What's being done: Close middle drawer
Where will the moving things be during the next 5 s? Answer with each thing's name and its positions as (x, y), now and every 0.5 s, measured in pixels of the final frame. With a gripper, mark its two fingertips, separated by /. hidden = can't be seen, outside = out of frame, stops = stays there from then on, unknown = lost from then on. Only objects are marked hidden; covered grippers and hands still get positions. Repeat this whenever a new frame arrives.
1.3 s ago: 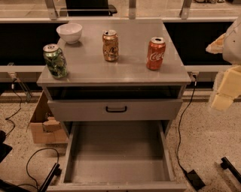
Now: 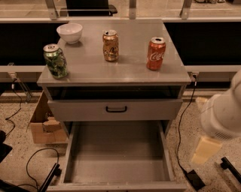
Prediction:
grey drawer with black handle: (117, 159) (117, 159) (117, 159) (117, 159) (117, 159) (117, 159) (117, 159) (117, 155) (117, 150) (117, 146) (117, 143)
robot gripper: (198, 99)/(197, 162) (189, 131)/(190, 173) (181, 163)/(183, 184) (175, 185)/(179, 190) outside outside outside (156, 182)/(151, 190) (157, 176)/(148, 190) (154, 167)/(145, 186) (151, 160)/(143, 174)

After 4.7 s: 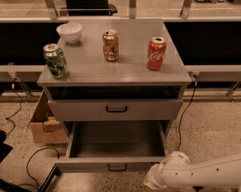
grey drawer with black handle: (117, 144) (117, 142) (117, 137) (117, 136) (117, 135) (117, 135) (117, 135) (117, 132) (117, 130) stops
robot gripper: (153, 164)/(145, 184) (150, 157)/(142, 170) (145, 147)/(139, 157) (143, 143)/(138, 154) (143, 140)/(138, 152) (143, 140)/(138, 154) (143, 138)/(137, 159) (145, 135)/(137, 162) (146, 133)/(137, 165) (145, 137)/(138, 162) (147, 143)/(141, 166)

